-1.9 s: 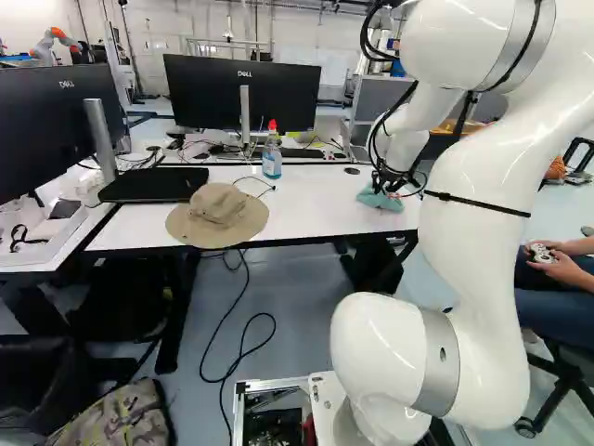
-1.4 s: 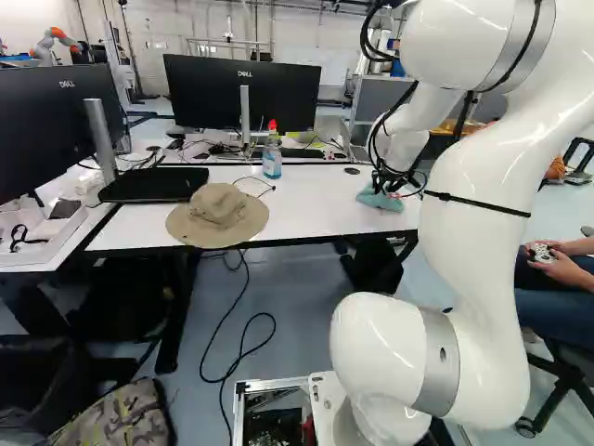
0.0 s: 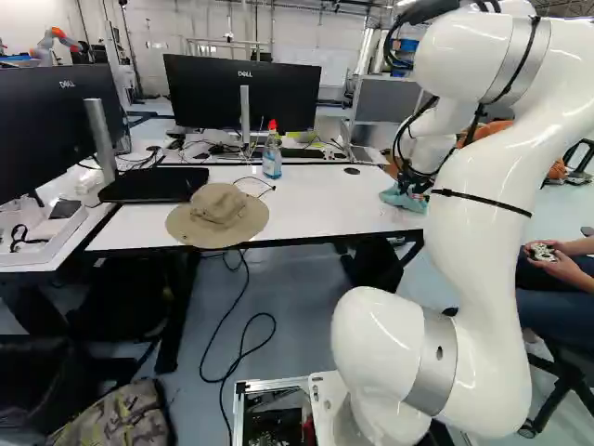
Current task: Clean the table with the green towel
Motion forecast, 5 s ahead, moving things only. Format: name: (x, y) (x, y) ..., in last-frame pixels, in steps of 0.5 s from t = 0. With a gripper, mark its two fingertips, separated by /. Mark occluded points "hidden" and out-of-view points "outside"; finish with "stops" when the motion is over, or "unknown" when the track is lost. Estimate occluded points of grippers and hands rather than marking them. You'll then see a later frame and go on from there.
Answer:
green towel: (403, 199) (401, 204) (396, 209) (392, 213) (391, 208) (391, 203) (395, 200) (402, 197) (406, 199) (404, 204) (401, 210)
robot's right gripper: (402, 196)/(407, 197) (399, 201)/(404, 202) (394, 206)/(399, 208) (386, 210)/(391, 211) (380, 204)/(385, 206) (386, 199)/(391, 201) (393, 196)/(398, 197) (401, 193)/(405, 194) (405, 196)/(410, 197) (402, 201)/(407, 203) (400, 207)/(405, 208)

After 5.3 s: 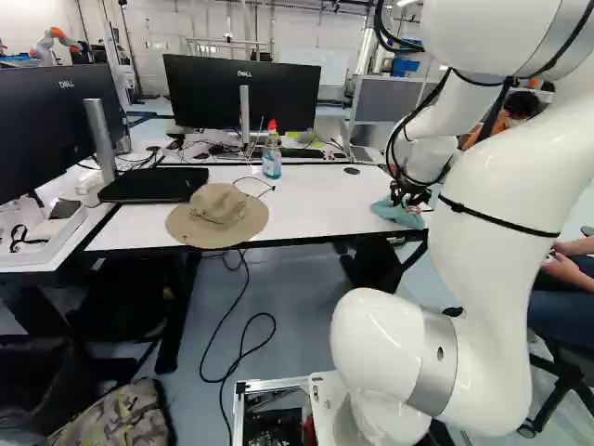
green towel: (397, 213) (391, 217) (385, 212) (384, 207) (386, 203) (388, 200) (388, 199) (389, 199) (386, 201) (376, 203) (371, 206)
robot's right gripper: (395, 209)/(400, 210) (388, 213)/(394, 214) (381, 208)/(386, 209) (381, 201)/(386, 202) (386, 197)/(391, 198) (387, 193)/(393, 194) (387, 191)/(392, 193) (387, 192)/(392, 193) (385, 192)/(390, 194) (374, 197)/(380, 199) (367, 199)/(373, 201)

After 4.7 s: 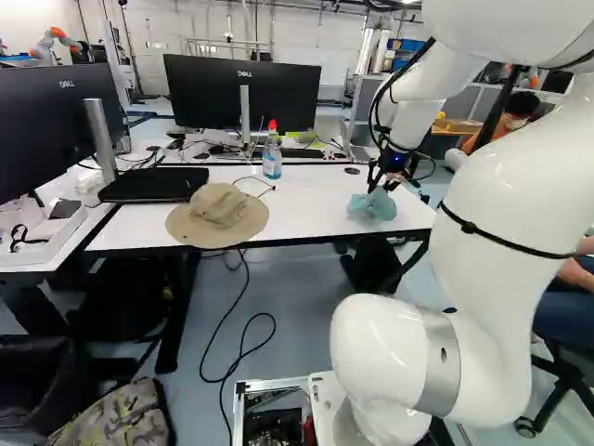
green towel: (372, 204) (370, 208) (369, 206) (366, 205) (360, 205) (366, 207) (376, 208) (379, 209) (381, 212) (387, 214) (394, 214)
robot's right gripper: (369, 197)/(375, 199) (368, 200)/(373, 202) (367, 199)/(373, 201) (362, 198)/(368, 200) (354, 199)/(360, 200) (361, 197)/(367, 198) (375, 200)/(381, 202) (376, 203)/(382, 205) (376, 205)/(382, 207) (389, 208)/(394, 210) (393, 207)/(398, 209)

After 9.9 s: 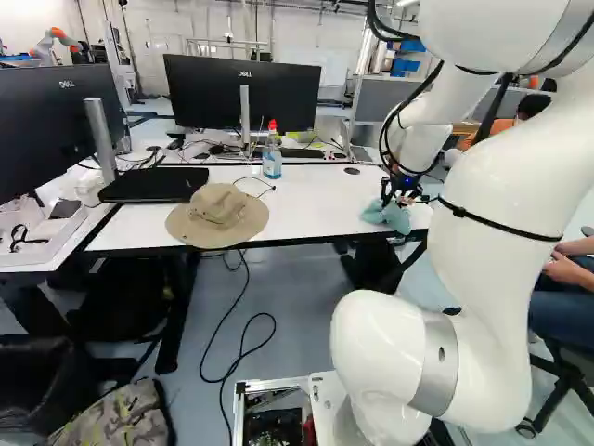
green towel: (386, 215) (398, 216) (396, 220) (390, 218) (385, 214) (381, 213) (374, 215) (371, 216) (365, 212) (355, 207) (342, 204)
robot's right gripper: (384, 210)/(389, 212) (396, 211)/(402, 213) (397, 217)/(403, 219) (385, 213)/(390, 215) (383, 209)/(389, 211) (378, 206)/(384, 208) (369, 208)/(375, 210) (366, 210)/(372, 212) (362, 205)/(368, 207) (349, 200)/(355, 202) (336, 197)/(342, 198)

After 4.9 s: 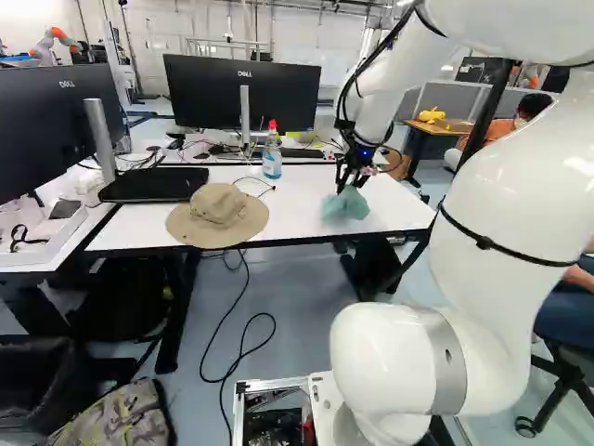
green towel: (345, 204) (330, 201) (315, 197) (301, 195) (300, 201) (301, 203) stops
robot's right gripper: (339, 198)/(345, 199) (324, 195)/(329, 196) (308, 191)/(314, 192) (294, 189)/(299, 189) (288, 188)/(305, 189) (279, 184)/(316, 186) (280, 184)/(316, 186) (281, 185)/(317, 187) (284, 187)/(320, 189) (289, 190)/(324, 191) (294, 194)/(330, 194)

